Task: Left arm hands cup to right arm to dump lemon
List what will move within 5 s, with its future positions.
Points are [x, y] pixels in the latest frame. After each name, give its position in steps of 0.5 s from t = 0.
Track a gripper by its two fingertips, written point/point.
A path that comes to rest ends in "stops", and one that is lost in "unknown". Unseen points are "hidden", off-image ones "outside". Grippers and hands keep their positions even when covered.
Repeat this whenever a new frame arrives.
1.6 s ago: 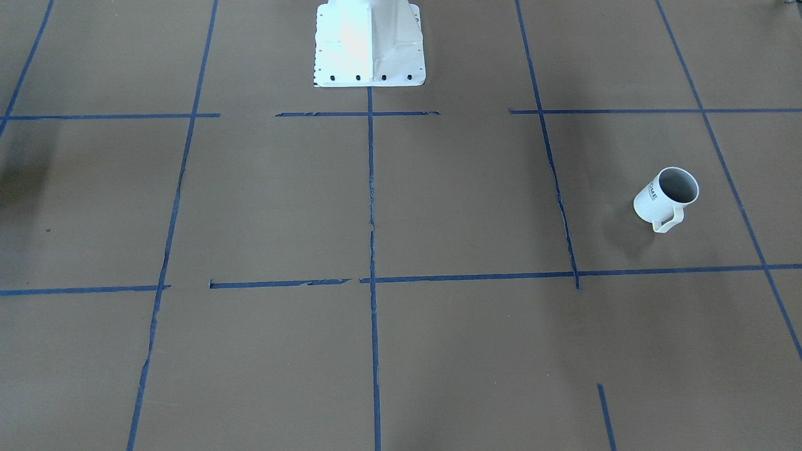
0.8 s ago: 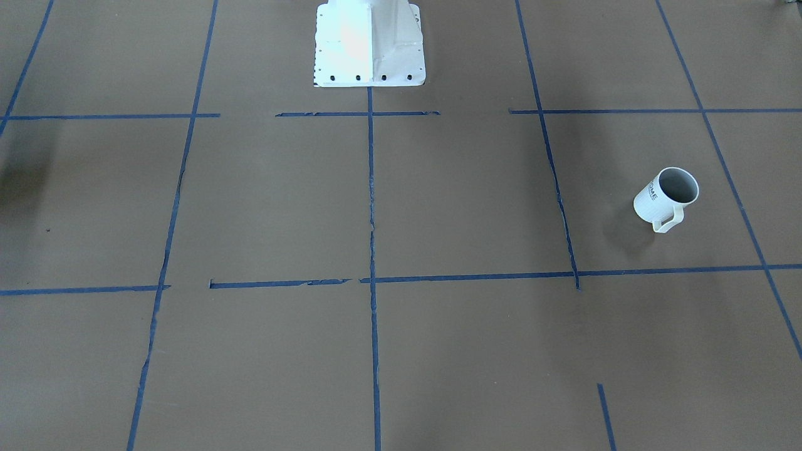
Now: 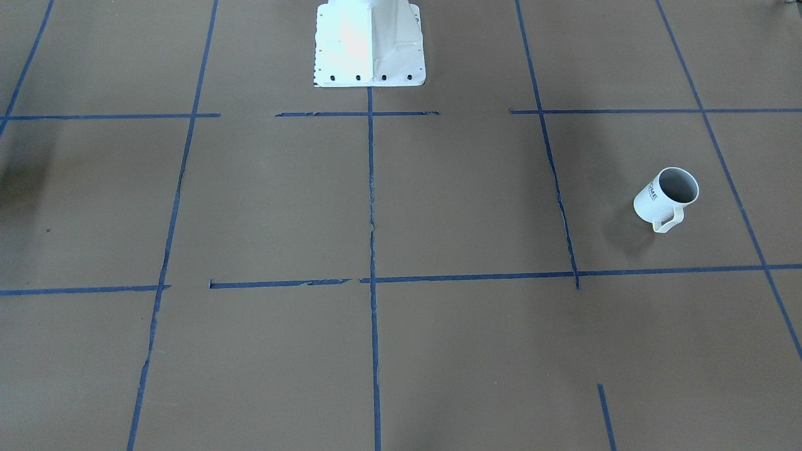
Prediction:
white mug: [665, 199] [665, 199] [665, 199] [665, 199] [664, 198] [660, 195] [651, 194] [623, 198] [565, 189] [503, 179] [447, 169]
robot's left gripper: outside [801, 184]/[753, 177] [742, 187]/[699, 183] [722, 188]/[680, 185] [712, 190]/[680, 187] [693, 189]/[691, 189] [686, 182]/[685, 182] [653, 182]/[652, 183] [568, 174]/[566, 175] [509, 159]/[508, 160] [468, 147]/[467, 148]
robot's right gripper: outside outside outside outside outside outside outside [5, 223]/outside [183, 219]/[139, 259] [307, 181]/[272, 222] [360, 156]/[327, 195]

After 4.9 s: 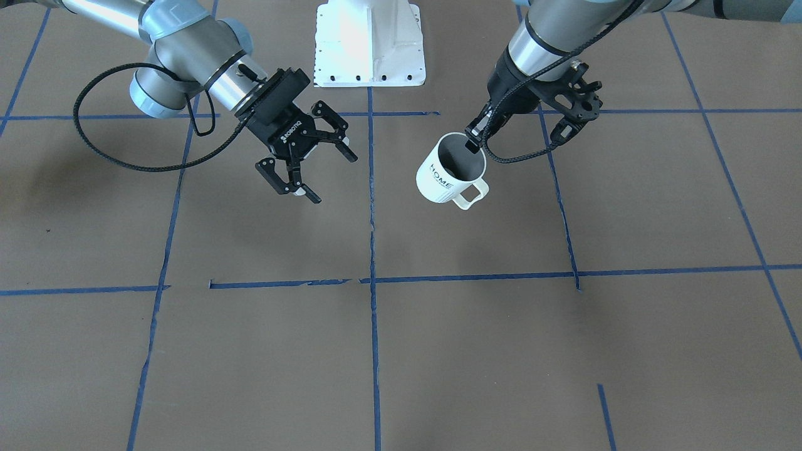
white mug: [451, 170] [424, 165] [398, 159] [392, 153] [385, 148] [380, 144] [378, 142] [376, 142] [374, 143] [316, 155] [206, 179]
yellow lemon: hidden hidden hidden hidden hidden hidden hidden [373, 149] [371, 150] [315, 161] [210, 182]
robot's left gripper: [474, 147]/[473, 148] [438, 143]/[437, 144] [416, 133]/[415, 134] [407, 126]/[406, 128] [405, 123]/[404, 124] [401, 119]/[400, 120] [399, 118]/[398, 119] [394, 115]/[390, 119] [437, 112]/[410, 136] [501, 134]/[463, 151] [559, 154]/[513, 157]
robot's right gripper: [354, 161]/[320, 200] [384, 140]/[351, 178] [391, 133]/[359, 171] [391, 133]/[359, 171] [389, 134]/[358, 172] [389, 135]/[357, 172] [389, 135]/[358, 172] [389, 136]/[362, 169] [388, 137]/[361, 170] [374, 152]/[341, 185] [269, 205]/[227, 229]

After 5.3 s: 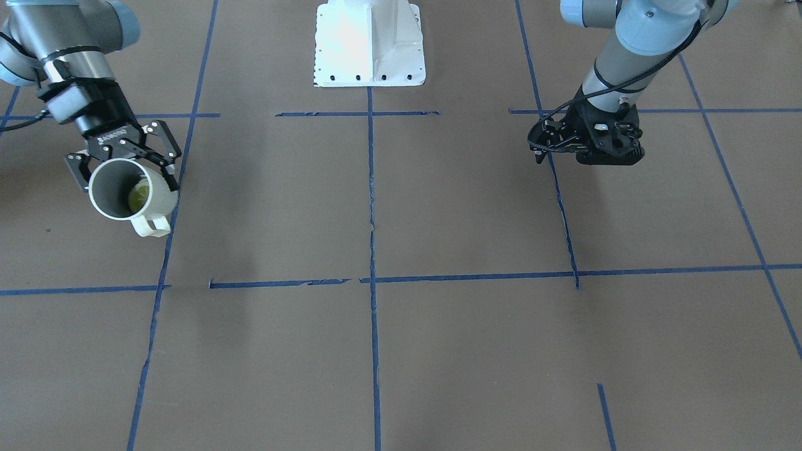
robot's right gripper: [173, 193]/[126, 213] [59, 164]/[11, 183] outside outside outside outside outside outside outside outside outside

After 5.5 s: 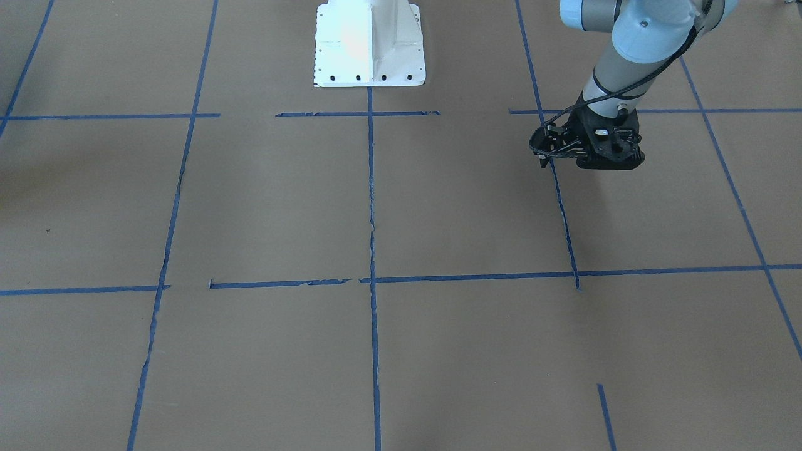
white mug: hidden hidden hidden hidden hidden hidden hidden hidden [21, 222] [91, 217] [225, 207]
robot's left gripper: [593, 165]/[545, 164] [593, 165]/[545, 164] [592, 165]/[545, 164] [592, 165]/[545, 163] [592, 164]/[545, 162] [592, 162]/[544, 162] [591, 162]/[543, 162] [571, 162]/[524, 163] [550, 151]/[502, 152] [544, 150]/[496, 151] [522, 152]/[474, 157]
robot's right gripper: outside outside outside outside outside outside outside outside [31, 206]/outside [144, 239]/[92, 268] [303, 223]/[256, 246]

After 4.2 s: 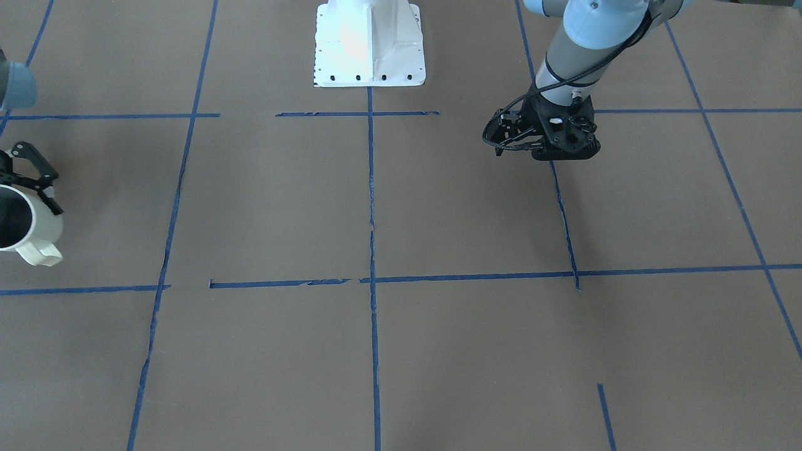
white mug: [21, 222] [155, 212] [290, 202] [341, 190] [363, 181] [370, 178] [378, 175] [382, 173] stops
robot's left gripper: [547, 150]/[499, 151] [537, 150]/[488, 153] [508, 149]/[460, 156] [476, 136]/[427, 145] [457, 145]/[407, 158] [444, 153]/[394, 167] [433, 154]/[388, 165] [420, 156]/[390, 162] [411, 157]/[394, 160] stops
robot's right gripper: [80, 224]/[27, 255] [223, 240]/[174, 267] [343, 202]/[298, 222] [376, 183]/[334, 199] [382, 189]/[341, 203] [391, 186]/[350, 199] [396, 180]/[356, 194] stops

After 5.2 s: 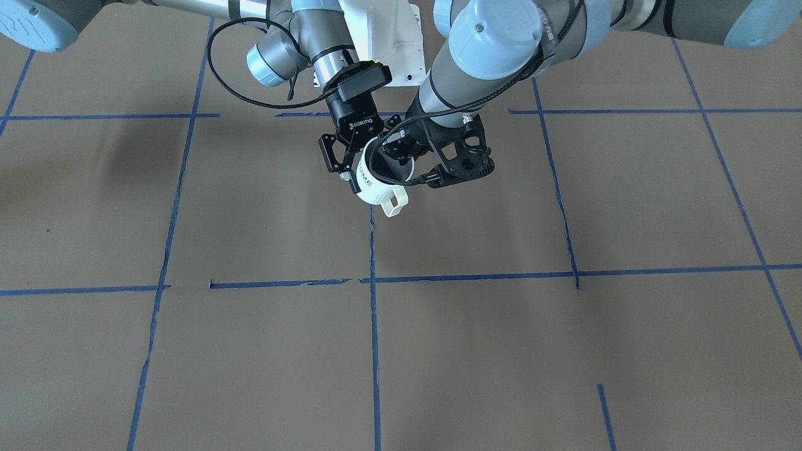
white mug: [383, 173] [383, 170] [396, 185] [419, 210] [441, 235] [486, 228] [543, 202] [600, 175] [628, 170] [639, 177] [649, 185]
robot's left gripper: [411, 157]/[400, 160] [407, 158]/[404, 158] [407, 160]/[404, 161] [408, 179]/[406, 179] [443, 223]/[441, 224] [528, 220]/[525, 221] [597, 171]/[594, 172] [640, 153]/[638, 154] [655, 164]/[653, 164] [665, 175]/[663, 175] [674, 176]/[672, 176]
robot's right gripper: [401, 178]/[360, 192] [400, 178]/[356, 194] [400, 178]/[356, 193] [400, 178]/[356, 193] [398, 177]/[354, 193] [398, 177]/[354, 195] [358, 210]/[313, 231] [271, 219]/[217, 236] [171, 222]/[112, 236] [76, 214]/[15, 237] [36, 207]/outside

